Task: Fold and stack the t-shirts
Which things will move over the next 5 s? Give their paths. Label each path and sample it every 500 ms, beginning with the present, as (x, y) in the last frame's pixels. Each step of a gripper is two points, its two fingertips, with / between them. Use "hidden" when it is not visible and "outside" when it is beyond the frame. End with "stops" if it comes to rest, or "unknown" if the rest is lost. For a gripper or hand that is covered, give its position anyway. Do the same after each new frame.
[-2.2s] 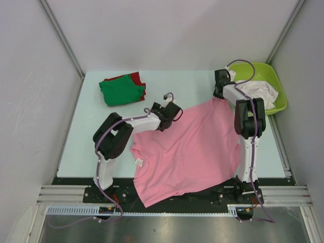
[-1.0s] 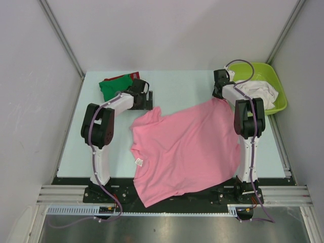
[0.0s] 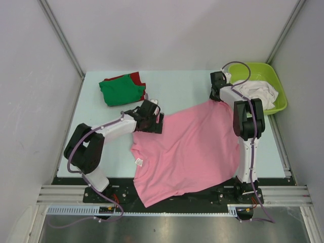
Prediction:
robot's left gripper: (145, 129)/(160, 131) (143, 111)/(159, 111) (133, 111)/(147, 110) (133, 122)/(147, 121) (140, 127)/(155, 128) (134, 110)/(150, 109) (135, 117)/(149, 117) (134, 116)/(149, 115) (133, 113)/(147, 112) (133, 122)/(148, 121) (137, 125)/(153, 125)

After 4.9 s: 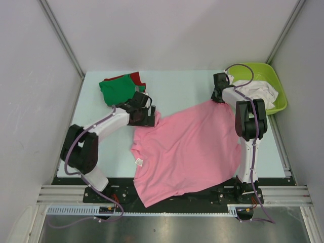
robot's left gripper: (137, 124)/(153, 125) (137, 139)/(154, 141) (130, 111)/(147, 110) (127, 125)/(142, 121) (120, 123)/(135, 117) (117, 129)/(131, 121) (118, 129)/(131, 122) (116, 128)/(130, 121) (130, 136)/(145, 132) (141, 122)/(154, 121) (154, 130)/(163, 130)
robot's right gripper: (217, 101)/(217, 101) (216, 101)/(216, 101) (213, 94)/(225, 100) (167, 96)/(182, 95) (143, 107)/(153, 106) (142, 121)/(149, 120) (151, 126)/(151, 126) (154, 132)/(154, 132) (166, 151)/(178, 137) (172, 134)/(189, 127) (177, 138)/(194, 131)

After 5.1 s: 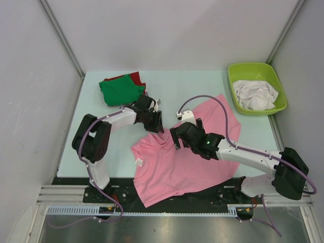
robot's left gripper: (158, 131)/(163, 131) (156, 131)/(156, 131) (143, 133)/(153, 133) (152, 134)/(161, 135) (154, 135)/(163, 136) (159, 128)/(167, 128) (156, 129)/(164, 128) (159, 131)/(160, 131) (153, 116)/(153, 115) (132, 89)/(134, 89) (123, 116)/(132, 113)
robot's right gripper: (177, 139)/(195, 132) (177, 139)/(195, 133) (176, 140)/(194, 134) (177, 143)/(195, 137) (178, 144)/(196, 138) (179, 143)/(197, 137) (180, 144)/(197, 138) (180, 144)/(197, 138) (188, 133)/(206, 131) (197, 107)/(214, 110) (194, 110)/(210, 112)

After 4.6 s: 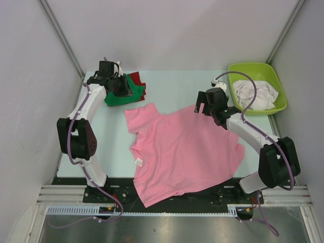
pink t-shirt: (185, 149) (185, 149) (185, 149) (185, 149) (185, 149) (185, 149) (183, 147) (181, 140) (179, 135) (179, 134) (180, 133)
robot's left gripper: (130, 95)/(133, 94) (122, 117)/(131, 114) (122, 114)/(131, 113) (123, 112)/(131, 111) (129, 111)/(129, 111) (130, 109)/(130, 109) (131, 93)/(131, 93) (133, 82)/(133, 82) (129, 74)/(131, 73) (128, 67)/(133, 65) (128, 68)/(135, 66)
robot's right gripper: (197, 107)/(214, 110) (193, 111)/(209, 113) (193, 107)/(209, 109) (196, 106)/(211, 109) (205, 102)/(220, 107) (212, 95)/(226, 100) (215, 96)/(224, 99) (221, 98)/(221, 98) (223, 94)/(223, 94) (225, 84)/(225, 84) (215, 75)/(226, 85)

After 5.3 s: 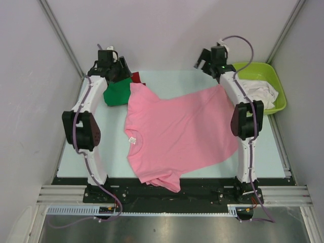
robot's left gripper: (122, 79)/(132, 75) (116, 105)/(129, 98) (122, 113)/(134, 107) (125, 88)/(136, 83) (127, 91)/(138, 87) (132, 92)/(141, 88) (133, 89)/(142, 84) (137, 86)/(137, 86) (135, 70)/(135, 70) (135, 69)/(135, 69) (130, 89)/(139, 81)
robot's right gripper: (196, 66)/(209, 72) (149, 91)/(160, 94) (152, 93)/(163, 95) (175, 64)/(190, 63) (175, 85)/(191, 83) (174, 88)/(189, 86) (173, 90)/(189, 88) (173, 91)/(188, 89) (173, 91)/(188, 90) (173, 92)/(188, 91) (181, 88)/(196, 89)

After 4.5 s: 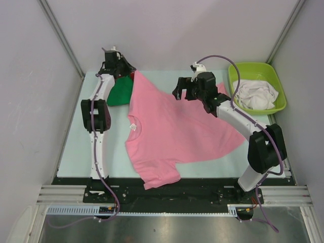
robot's left gripper: (135, 69)/(135, 69) (130, 91)/(139, 83) (132, 109)/(142, 101) (130, 114)/(141, 106) (128, 120)/(140, 112) (123, 123)/(136, 116) (119, 132)/(132, 127) (125, 139)/(137, 136) (127, 142)/(139, 139) stops
robot's right gripper: (174, 92)/(189, 91) (184, 87)/(199, 88) (199, 100)/(213, 104) (197, 91)/(211, 96) (201, 87)/(214, 94) (210, 88)/(223, 95) (224, 112)/(240, 121) (239, 138)/(251, 151) (241, 143)/(251, 153) (242, 138)/(251, 147) (243, 135)/(247, 139)

